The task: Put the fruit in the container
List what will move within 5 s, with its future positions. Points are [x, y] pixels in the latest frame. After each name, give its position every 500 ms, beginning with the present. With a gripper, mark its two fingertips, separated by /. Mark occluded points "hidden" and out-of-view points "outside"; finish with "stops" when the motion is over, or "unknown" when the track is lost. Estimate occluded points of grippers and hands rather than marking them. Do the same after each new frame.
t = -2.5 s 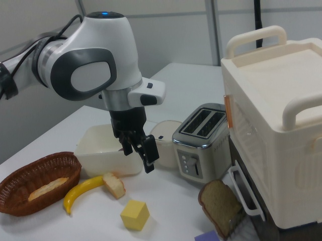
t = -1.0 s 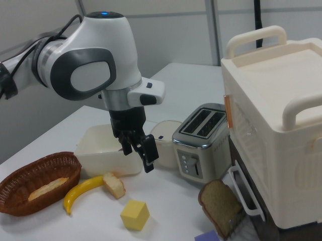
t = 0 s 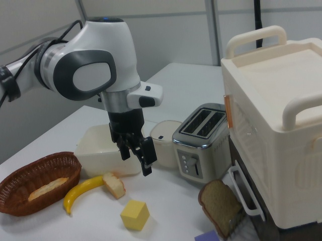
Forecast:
gripper: [147, 174]/[128, 159] [165, 182]/[144, 169] [151, 183]/[129, 173] [151, 186]/[130, 177] [155, 187]/[133, 177] [155, 187]/[133, 177] [128, 177]/[106, 169] [82, 172]/[62, 169] [86, 185]/[65, 185] [93, 188]/[77, 181] [90, 188]/[75, 181]

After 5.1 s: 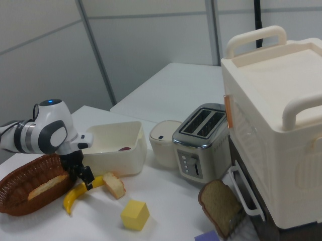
yellow banana: [81, 189] [81, 189] [81, 189] [81, 189] [81, 189] [81, 189] [81, 189] [83, 188] [84, 186] [87, 180] [98, 154]
small white bread slice: [114, 185] [114, 185] [114, 185] [114, 185] [114, 185] [114, 185] [114, 185] [117, 188] [120, 190] [122, 192] [122, 192]
gripper: [90, 188]/[76, 180] [93, 189]/[81, 181] [97, 190]/[85, 180] [91, 182]/[80, 172] [93, 184]/[84, 168] [91, 189]/[82, 173] [91, 195]/[81, 179] [90, 192]/[81, 179] [88, 191]/[84, 185] [92, 182]/[86, 176] [101, 134]/[96, 128]

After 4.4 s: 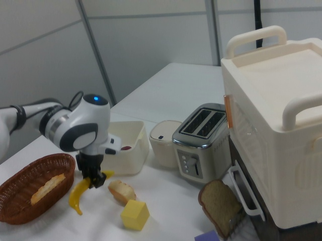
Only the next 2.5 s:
yellow banana: [86, 185] [96, 159] [107, 133] [113, 149] [115, 152] [115, 152]
gripper: [92, 188]/[87, 182] [96, 140]/[91, 134] [115, 135]/[113, 128] [122, 138]/[116, 121] [121, 150]/[109, 137] [133, 163]/[113, 150]

